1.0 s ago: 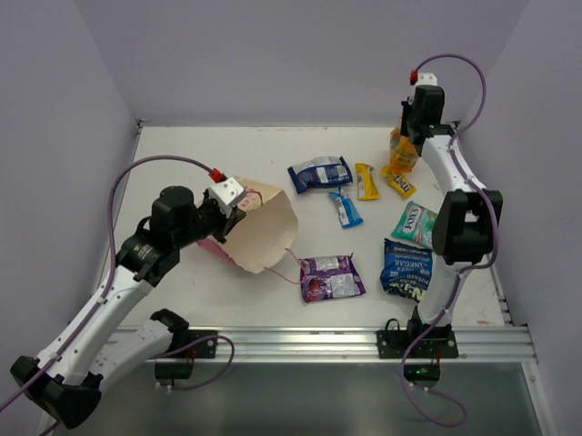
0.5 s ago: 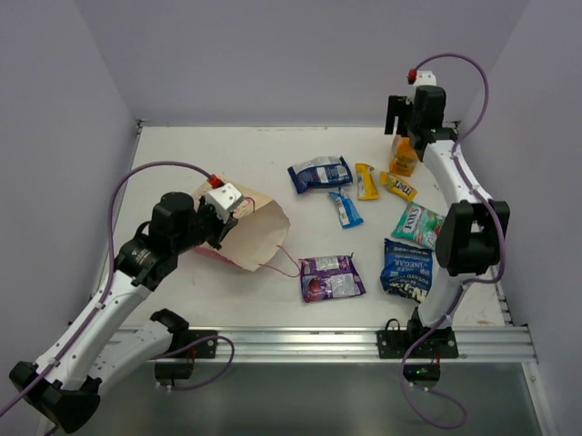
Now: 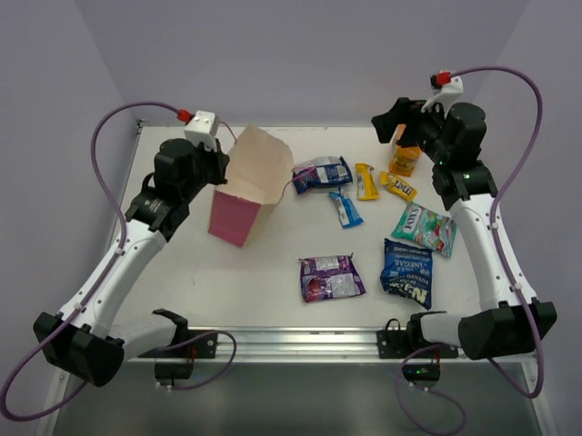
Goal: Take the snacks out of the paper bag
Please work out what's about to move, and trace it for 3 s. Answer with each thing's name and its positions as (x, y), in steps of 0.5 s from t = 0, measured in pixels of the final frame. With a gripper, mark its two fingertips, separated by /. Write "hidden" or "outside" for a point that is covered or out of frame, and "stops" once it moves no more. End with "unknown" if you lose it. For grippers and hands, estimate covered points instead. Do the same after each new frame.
pink and cream paper bag: (251, 185) (212, 172) (196, 154) stops
robot's left gripper: (228, 157)/(228, 157) (189, 145)/(189, 145) (162, 131)/(162, 131) (144, 138)/(169, 128) (117, 127)/(153, 116) (84, 151)/(135, 146) (81, 167)/(132, 161)
robot's right gripper: (374, 118)/(402, 117) (370, 143)/(395, 142) (367, 146)/(392, 145) (368, 151)/(397, 150) (436, 136)/(482, 136) (520, 213)/(580, 218) (527, 223)/outside

